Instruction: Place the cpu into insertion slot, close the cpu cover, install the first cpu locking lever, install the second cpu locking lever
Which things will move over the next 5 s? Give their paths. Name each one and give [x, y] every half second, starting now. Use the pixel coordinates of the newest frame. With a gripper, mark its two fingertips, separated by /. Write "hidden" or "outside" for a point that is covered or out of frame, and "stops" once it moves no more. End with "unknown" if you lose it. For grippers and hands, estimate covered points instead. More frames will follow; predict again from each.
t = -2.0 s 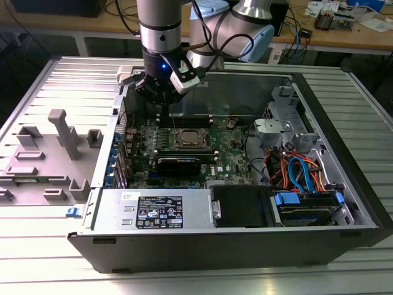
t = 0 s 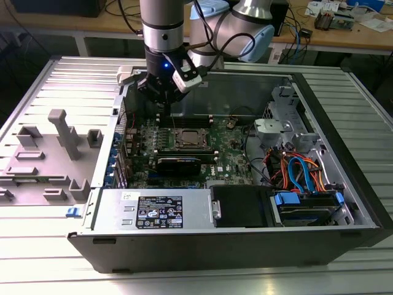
metal CPU locking lever: [173, 121] [174, 121] [176, 121] [183, 122] [186, 123] stops
gripper: [168, 114]/[168, 114] [170, 114]/[170, 114] [172, 114]/[172, 114] [175, 114]/[175, 114] [176, 114]/[176, 114] [178, 114]/[178, 114] [178, 114]/[178, 114] [179, 114]/[179, 114] [179, 116]/[179, 116] stops

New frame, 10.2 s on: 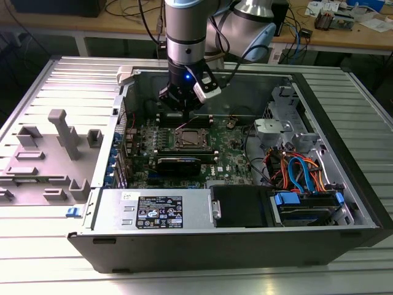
gripper: [186, 120]/[185, 120] [186, 120]/[186, 120] [187, 120]/[186, 120] [187, 120]/[187, 120] [189, 120]/[189, 120] [191, 121]/[191, 121] [194, 122]/[194, 122] [196, 124]/[195, 124] stops

